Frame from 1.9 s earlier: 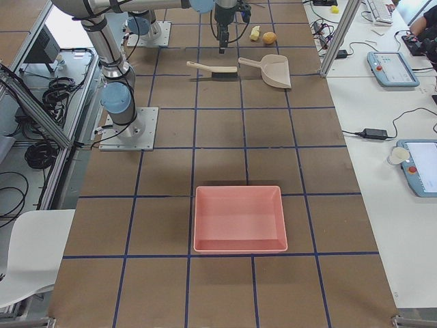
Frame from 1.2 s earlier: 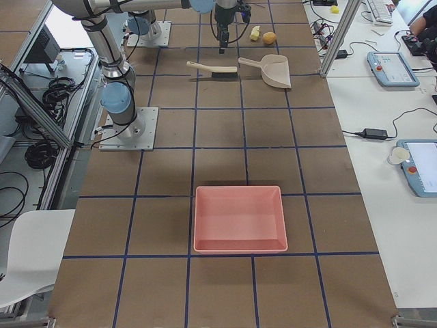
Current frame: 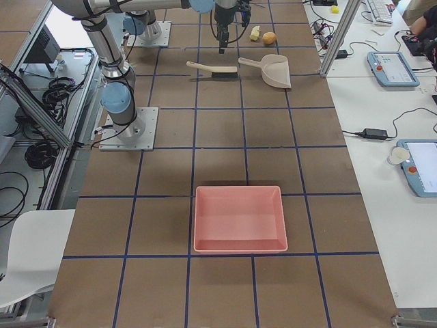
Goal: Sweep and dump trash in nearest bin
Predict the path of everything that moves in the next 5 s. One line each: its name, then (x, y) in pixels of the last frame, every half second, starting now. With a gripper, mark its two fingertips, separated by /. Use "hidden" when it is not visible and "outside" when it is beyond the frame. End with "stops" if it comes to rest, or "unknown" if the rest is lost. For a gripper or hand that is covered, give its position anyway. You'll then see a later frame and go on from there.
beige dustpan: (272, 70) (272, 70) (272, 70) (272, 70) (272, 70) (272, 70) (272, 70) (272, 70) (272, 70) (274, 71) (279, 56)
robot's left gripper: (243, 20)/(243, 28) (244, 28)/(243, 37) (245, 36)/(245, 45) (242, 41)/(242, 50) (245, 48)/(244, 57) (246, 55)/(245, 64) (244, 60)/(243, 69) (244, 63)/(243, 69) (244, 63)/(243, 69) (246, 63)/(245, 66) (251, 54)/(251, 57)
robot's right gripper: (219, 41)/(221, 53) (219, 41)/(221, 53) (219, 41)/(222, 53) (219, 42)/(221, 53) (219, 42)/(221, 54) (218, 42)/(221, 54) (217, 43)/(219, 55) (209, 47)/(210, 58) (206, 48)/(207, 60) (202, 53)/(203, 64) (198, 59)/(200, 70)

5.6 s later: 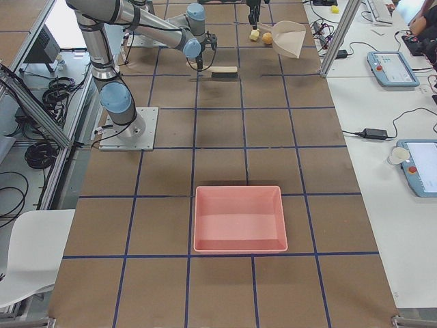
beige hand brush with black bristles: (216, 70) (216, 70) (218, 66) (220, 62) (223, 60) (227, 60) (237, 55) (242, 47) (245, 41) (249, 39) (254, 37)
beige dustpan: (287, 37) (281, 27) (271, 19) (261, 11) (255, 7) (254, 8) (255, 12) (254, 14) (254, 15) (256, 17) (257, 18)
robot's left gripper: (256, 30)/(254, 33) (252, 13)/(249, 16) (250, 2)/(246, 4) outside outside outside outside outside outside outside outside
robot's right gripper: (198, 62)/(200, 72) (196, 64)/(198, 72) (197, 67)/(198, 71) (199, 64)/(200, 68) (204, 55)/(204, 58) (209, 52)/(207, 55) (222, 44)/(219, 46) (227, 36)/(224, 38) (228, 30)/(226, 33) (233, 29)/(231, 32) (236, 29)/(235, 32)

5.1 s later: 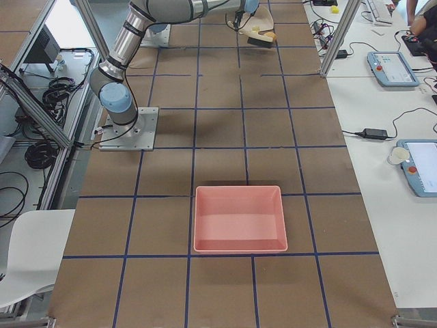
beige hand brush with black bristles: (255, 37) (262, 39) (261, 38) (259, 37) (255, 30) (252, 24) (250, 19) (249, 16) (258, 24) (266, 32) (267, 35)
orange-brown potato-like lump: (269, 38) (269, 38) (269, 37) (269, 36) (273, 31) (275, 28) (274, 28) (274, 29) (274, 28) (273, 28) (269, 24)
pale yellow scrap: (255, 33) (255, 33) (254, 33) (254, 32) (250, 26) (248, 24) (247, 24) (247, 25) hidden hidden hidden
robot's right gripper: (237, 30)/(236, 32) (245, 33)/(244, 36) (246, 33)/(245, 36) (243, 34)/(242, 37) (236, 27)/(236, 30) (232, 21)/(233, 24) (228, 15)/(229, 19) (233, 13)/(233, 17) (252, 25)/(253, 28) (256, 39)/(257, 42) (251, 39)/(253, 42)

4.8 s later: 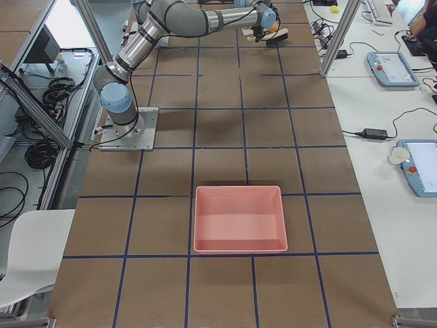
beige hand brush with black bristles: (271, 37) (260, 31) (251, 26) (253, 32) (252, 38) (242, 46) (231, 54) (221, 61) (217, 63) (214, 65) (213, 66)
orange-brown potato-like lump: (273, 27) (264, 20) (255, 14) (256, 15) (257, 16) hidden hidden hidden hidden hidden hidden
robot's left gripper: (248, 1)/(243, 2) (247, 1)/(243, 2) (247, 2)/(243, 2) (247, 3)/(243, 4) (246, 3)/(241, 4) outside outside outside outside stops
robot's right gripper: (255, 40)/(256, 43) (243, 37)/(245, 40) (235, 30)/(238, 32) (236, 33)/(238, 36) (237, 39)/(239, 41) (219, 46)/(221, 49) (209, 55)/(208, 58) (203, 54)/(202, 57) (196, 58)/(195, 62) (196, 59)/(195, 63) (194, 62)/(194, 66)

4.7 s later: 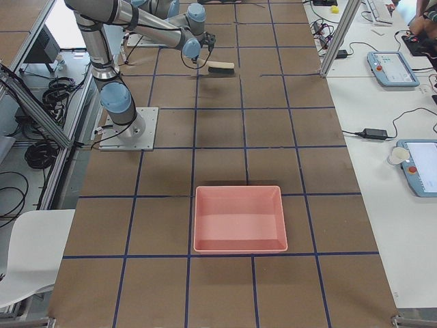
robot's right gripper: (195, 60)/(195, 64) (194, 62)/(194, 66) (195, 58)/(193, 71) (196, 59)/(195, 71) (203, 53)/(202, 64) (205, 49)/(207, 61) (208, 48)/(211, 62) (215, 45)/(218, 59) (228, 41)/(231, 55) stops

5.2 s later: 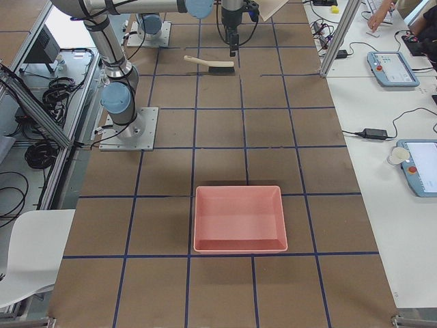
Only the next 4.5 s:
beige dustpan: (269, 4) (272, 14) (275, 24) (276, 38) (276, 53) (276, 66) (274, 66) (273, 66) (272, 66) (270, 69)
robot's left gripper: outside outside/(243, 1) (247, 12)/(245, 15) (247, 29)/(246, 32) (247, 47)/(247, 50) (247, 57)/(247, 60) (245, 57)/(244, 60) (244, 58)/(243, 61) (243, 58)/(243, 61) (244, 47)/(242, 55)

